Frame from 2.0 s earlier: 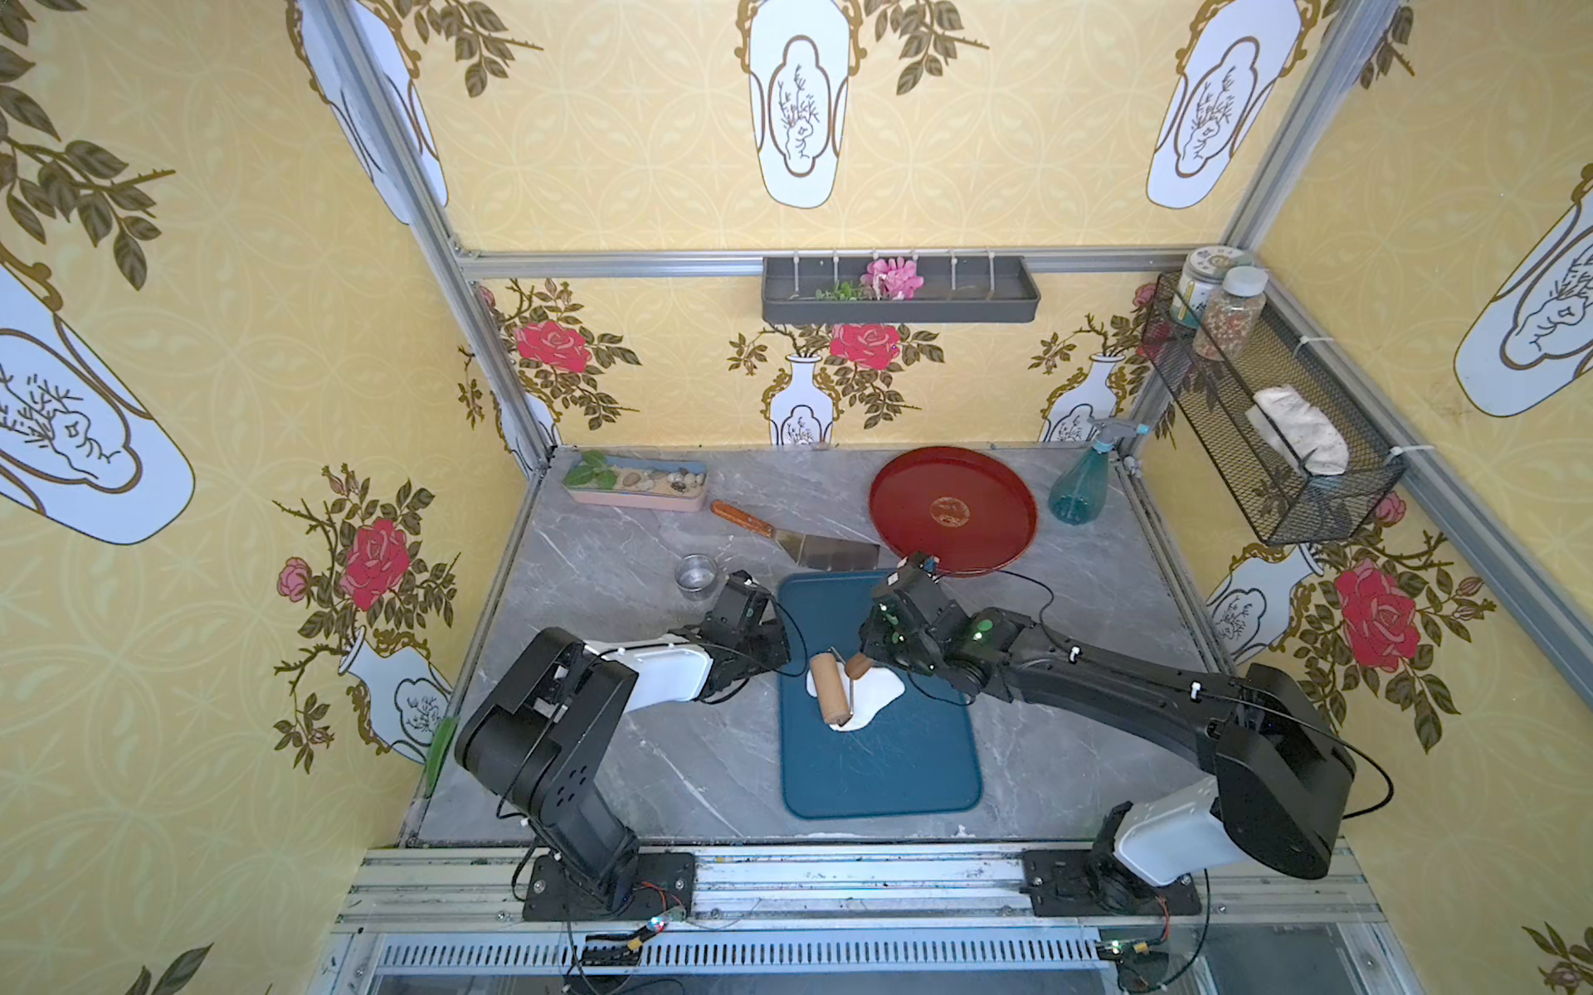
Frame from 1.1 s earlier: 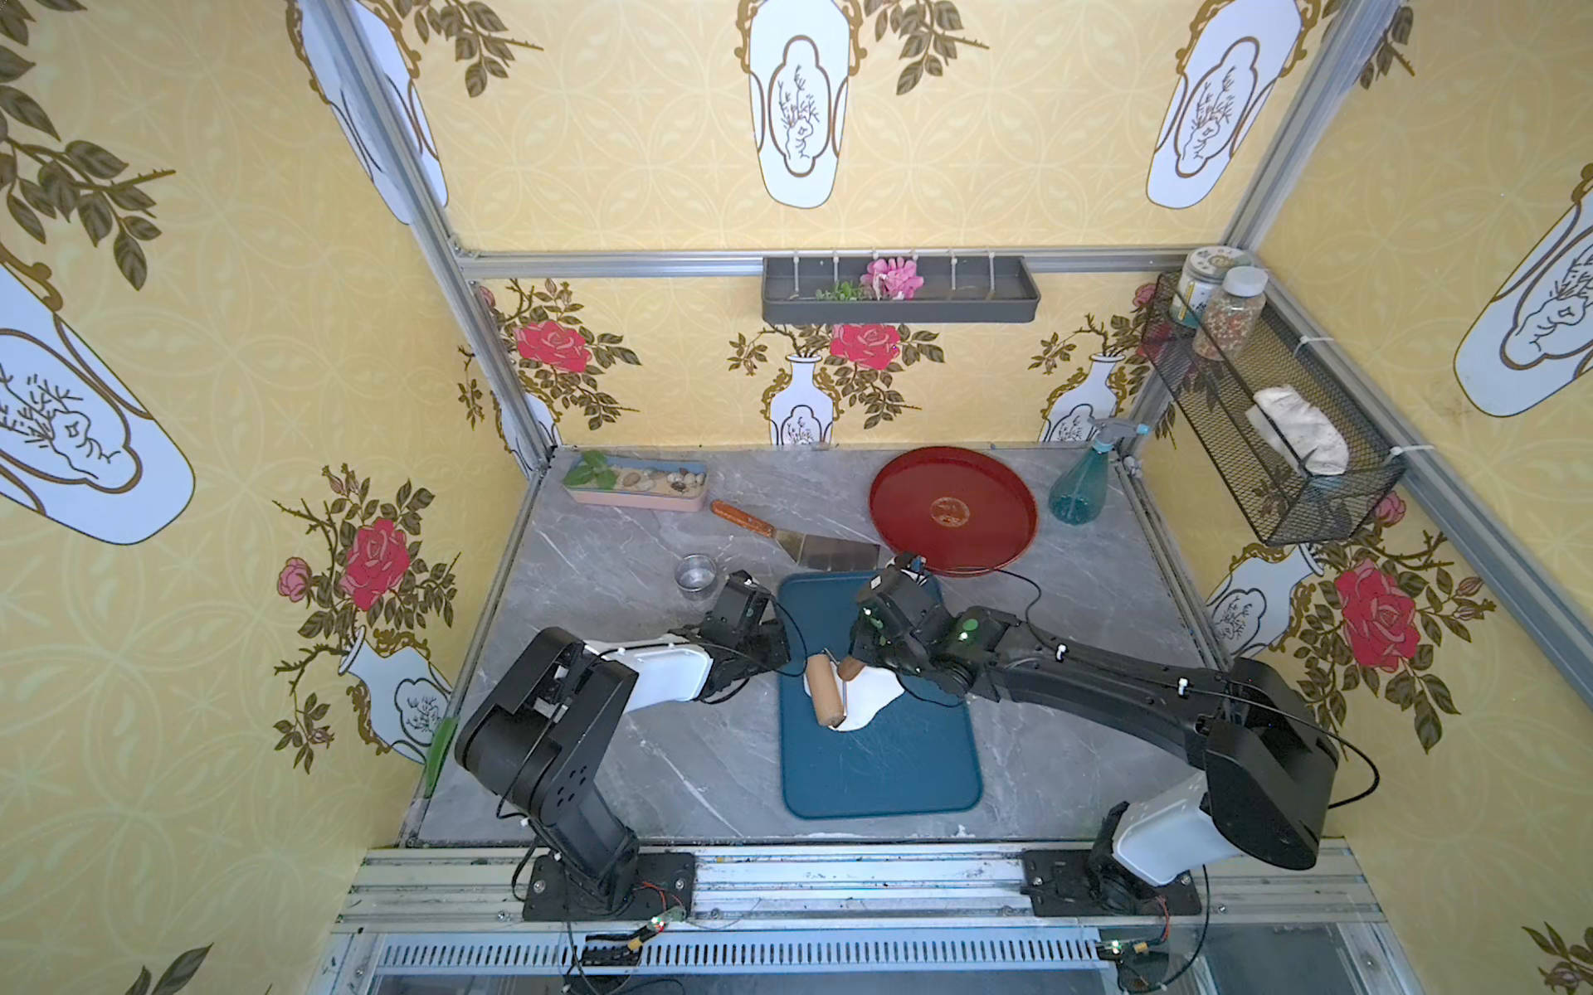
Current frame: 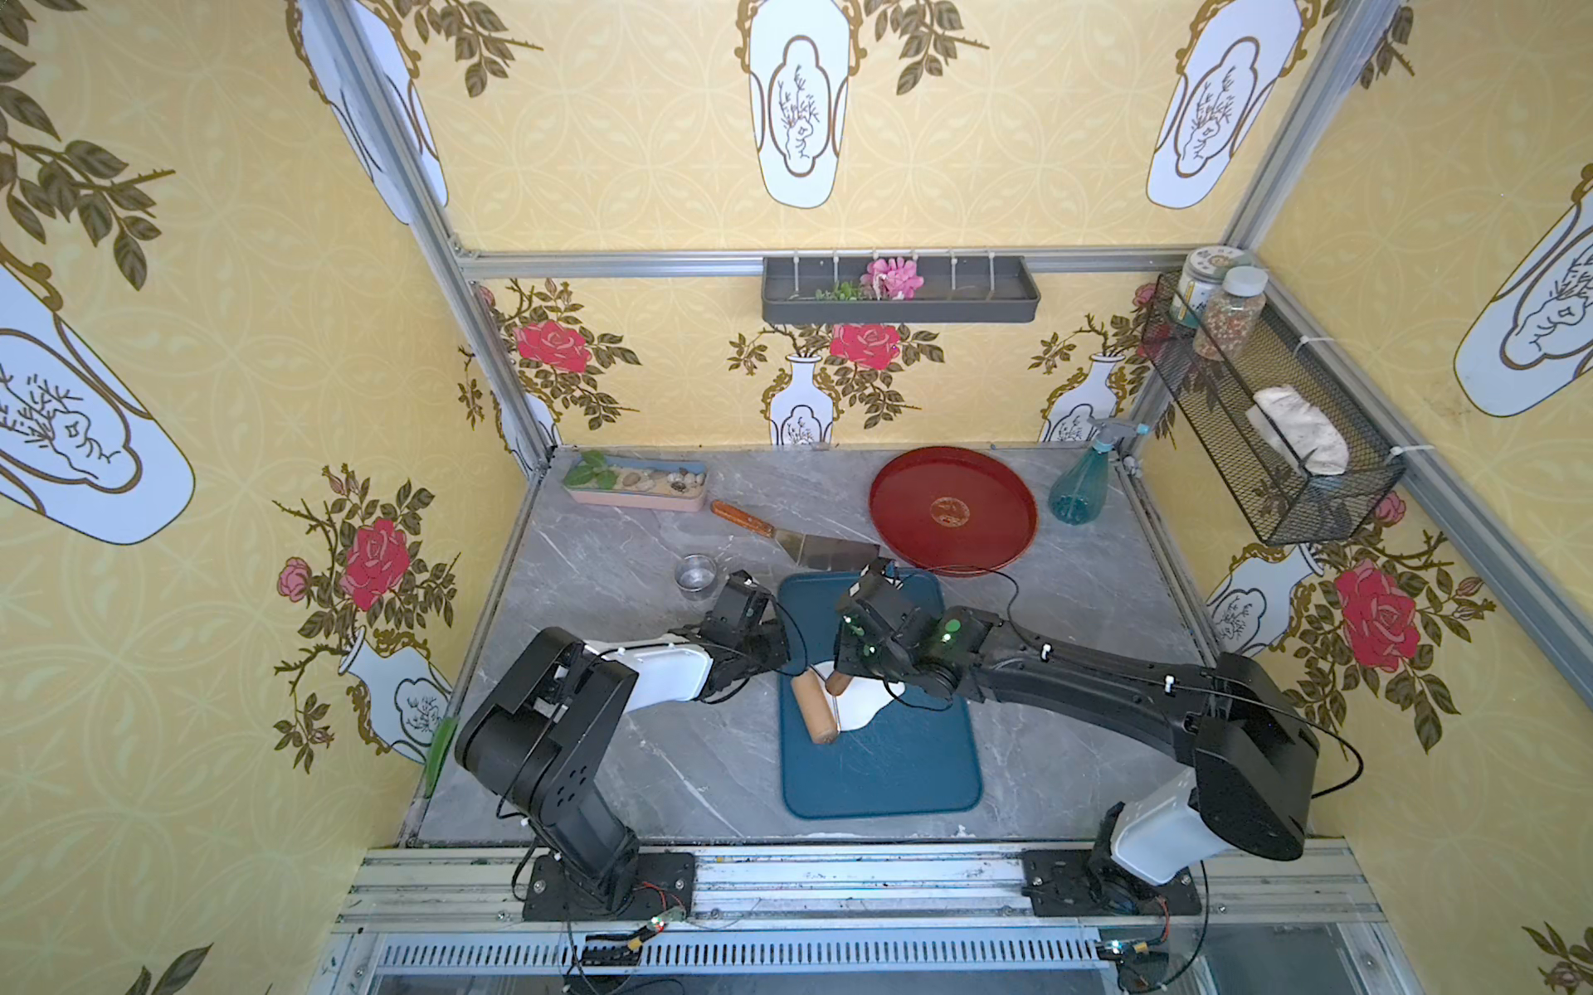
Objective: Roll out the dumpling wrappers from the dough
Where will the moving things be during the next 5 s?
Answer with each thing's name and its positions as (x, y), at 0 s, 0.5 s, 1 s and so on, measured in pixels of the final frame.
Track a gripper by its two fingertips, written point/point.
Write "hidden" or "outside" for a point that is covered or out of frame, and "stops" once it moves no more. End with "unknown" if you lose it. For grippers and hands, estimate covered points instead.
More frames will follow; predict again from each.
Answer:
wooden dough roller: (834, 694) (884, 679) (906, 677) (854, 684) (908, 672) (946, 677) (905, 667) (852, 662) (866, 659) (914, 657) (953, 671)
robot's right gripper: (838, 645)/(856, 648) (897, 634)/(914, 640) (918, 634)/(935, 640) (865, 634)/(882, 639) (928, 630)/(944, 638) (957, 634)/(973, 642) (944, 623)/(961, 628) (842, 607)/(859, 610) (868, 614)/(883, 620) (938, 616)/(952, 625) (981, 631)/(997, 639)

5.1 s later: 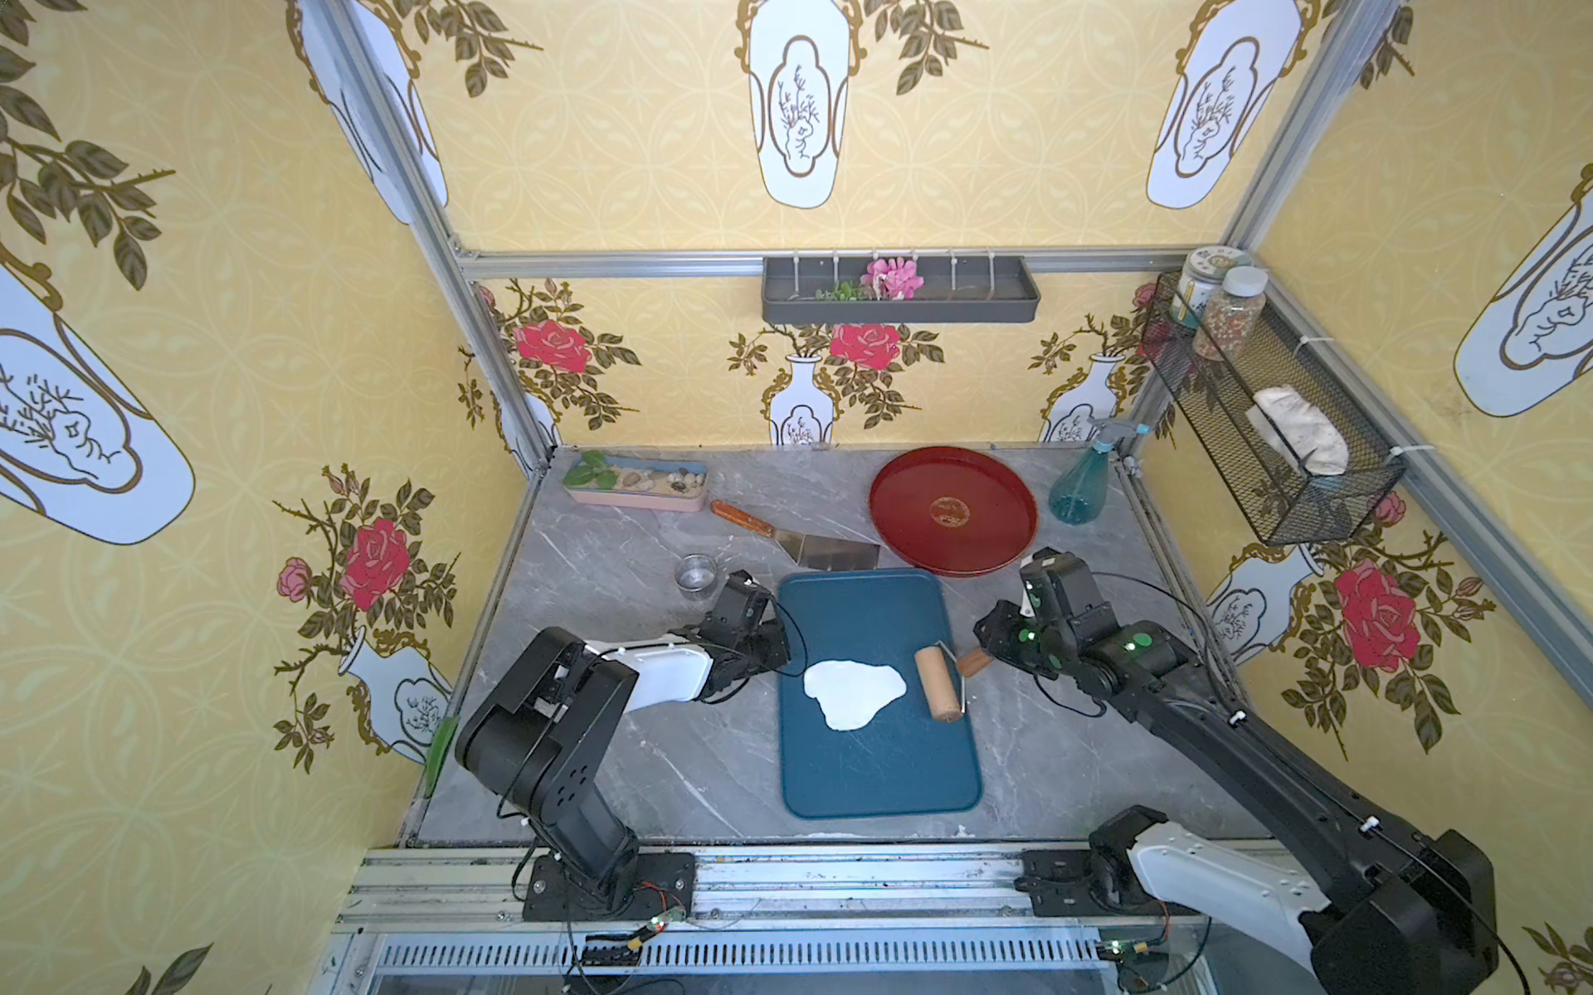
wooden dough roller: (961, 674) (846, 684) (829, 696) (876, 679) (923, 666) (967, 658) (998, 642) (1020, 629) (1006, 625) stops
robot's left gripper: (779, 647)/(780, 646) (778, 647)/(779, 646) (777, 647)/(779, 647) (777, 647)/(779, 647) (777, 647)/(779, 647) (777, 647)/(779, 647) (761, 650)/(785, 644) (731, 649)/(770, 636) (713, 628)/(759, 609) (662, 615)/(713, 580) (640, 621)/(682, 586)
robot's right gripper: (975, 627)/(991, 634) (851, 633)/(868, 635) (833, 647)/(850, 649) (889, 629)/(905, 634) (942, 623)/(957, 630) (979, 625)/(996, 631) (1009, 593)/(1026, 600) (1046, 586)/(1060, 598) (1033, 585)/(1052, 609) (1055, 576)/(1090, 618) (1024, 561)/(1072, 592)

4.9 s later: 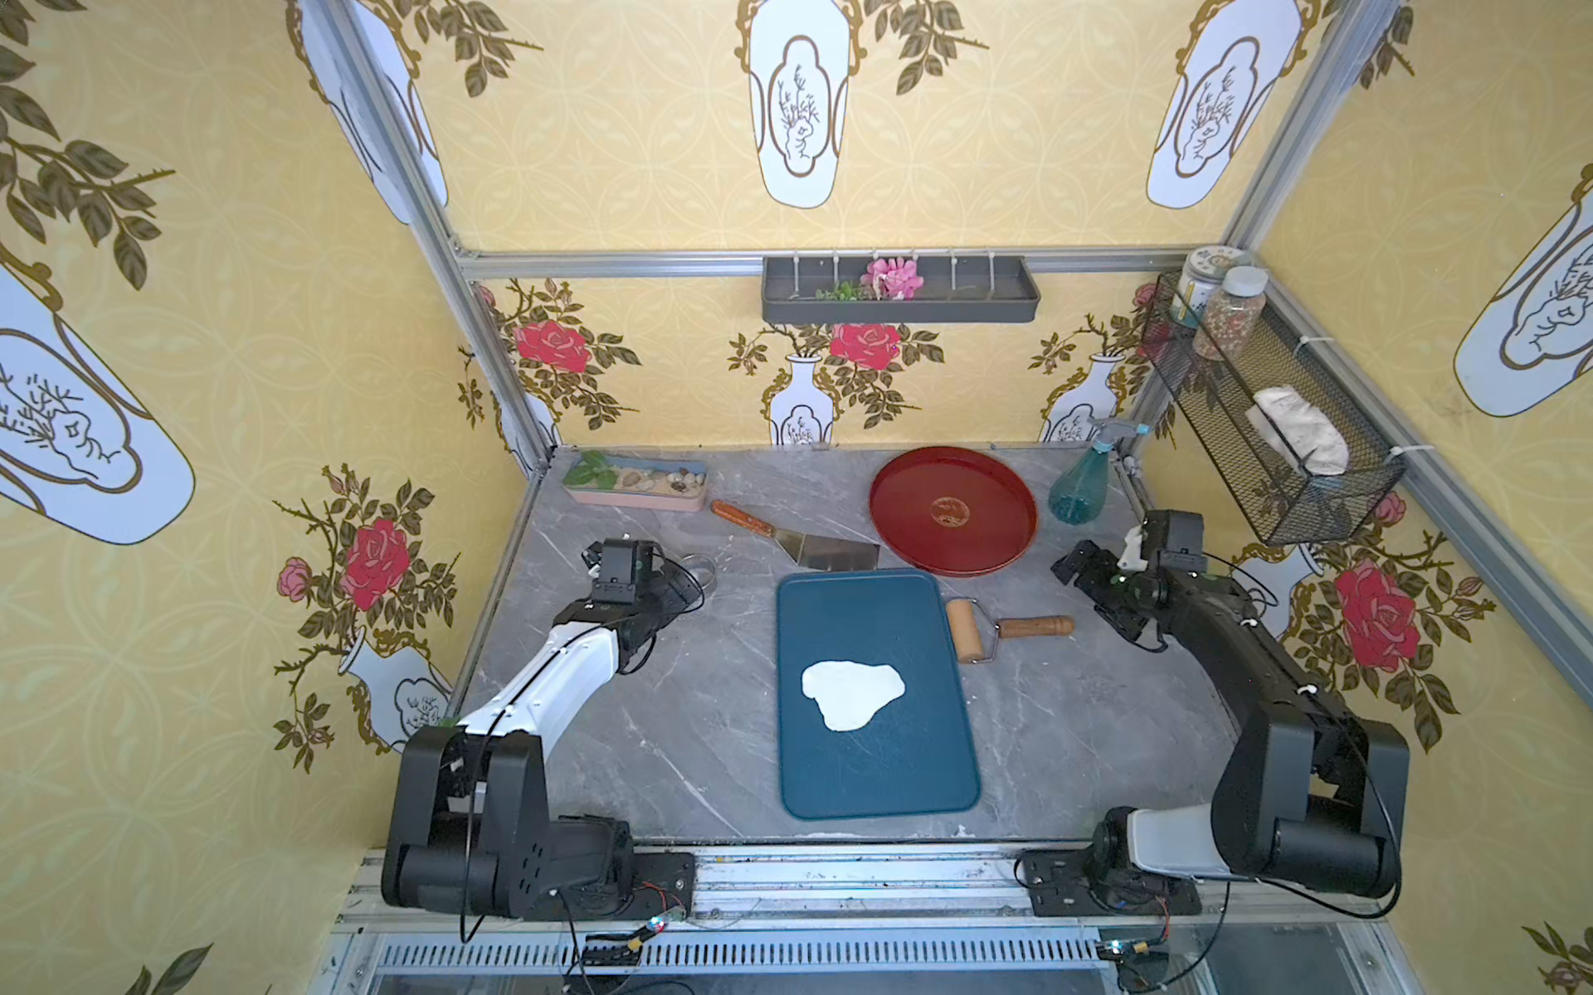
metal ring cutter: (697, 577) (697, 577) (696, 577) (695, 577) (717, 584) (759, 596) (797, 616) (828, 649) (849, 674) stops
robot's left gripper: (637, 622)/(683, 583) (657, 612)/(686, 586) (652, 581)/(676, 562) (663, 585)/(676, 575) (671, 580)/(671, 580) (703, 581)/(705, 580) (798, 621)/(800, 620) (834, 665)/(836, 664) (829, 670)/(831, 670) stops
robot's right gripper: (1054, 566)/(1099, 605) (950, 569)/(1003, 577) (932, 586)/(985, 585) (930, 585)/(983, 584) (930, 586)/(983, 584) (905, 594)/(958, 588) (870, 625)/(919, 616) (875, 661)/(910, 656) (868, 663)/(891, 662) (862, 662)/(872, 662) (865, 664)/(867, 664)

